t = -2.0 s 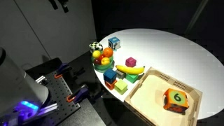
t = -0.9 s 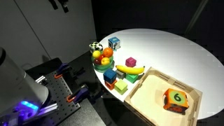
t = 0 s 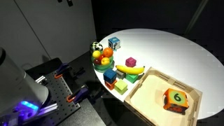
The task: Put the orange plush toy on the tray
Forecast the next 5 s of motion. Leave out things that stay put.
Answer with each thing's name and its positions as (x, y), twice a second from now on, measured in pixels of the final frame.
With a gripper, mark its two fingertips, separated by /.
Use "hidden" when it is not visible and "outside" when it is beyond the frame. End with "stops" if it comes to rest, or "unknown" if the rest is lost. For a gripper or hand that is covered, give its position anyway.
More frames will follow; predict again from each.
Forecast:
gripper: (71, 6)/(61, 2) (80, 8)/(70, 5) (89, 13)/(79, 11) (93, 17)/(83, 14) (93, 19)/(83, 16) (98, 26)/(87, 24) (105, 31)/(95, 28) (109, 37)/(99, 33) (112, 45)/(101, 41) (114, 50)/(104, 46) (114, 53)/(104, 49)

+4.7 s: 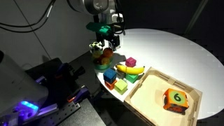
orange fruit toy: (108, 53) (108, 53) (109, 53) (110, 52) (114, 49) (118, 47) (125, 50) (133, 57) (141, 64) (145, 73) (146, 85)
gripper: (114, 51)/(104, 47) (113, 54)/(104, 50) (113, 55)/(105, 52) (113, 52)/(105, 49) (115, 49)/(108, 45) (121, 49)/(114, 44) (128, 54)/(121, 47) (136, 62)/(130, 53) (144, 69)/(137, 59) (150, 75)/(143, 65) (153, 81)/(146, 70)

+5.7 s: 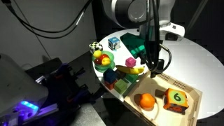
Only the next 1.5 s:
orange fruit toy: (147, 101) (148, 96) (149, 92) (153, 93)
gripper: (153, 77)/(143, 65) (142, 61)/(133, 51) (127, 50)/(119, 42) (112, 42)/(103, 35)

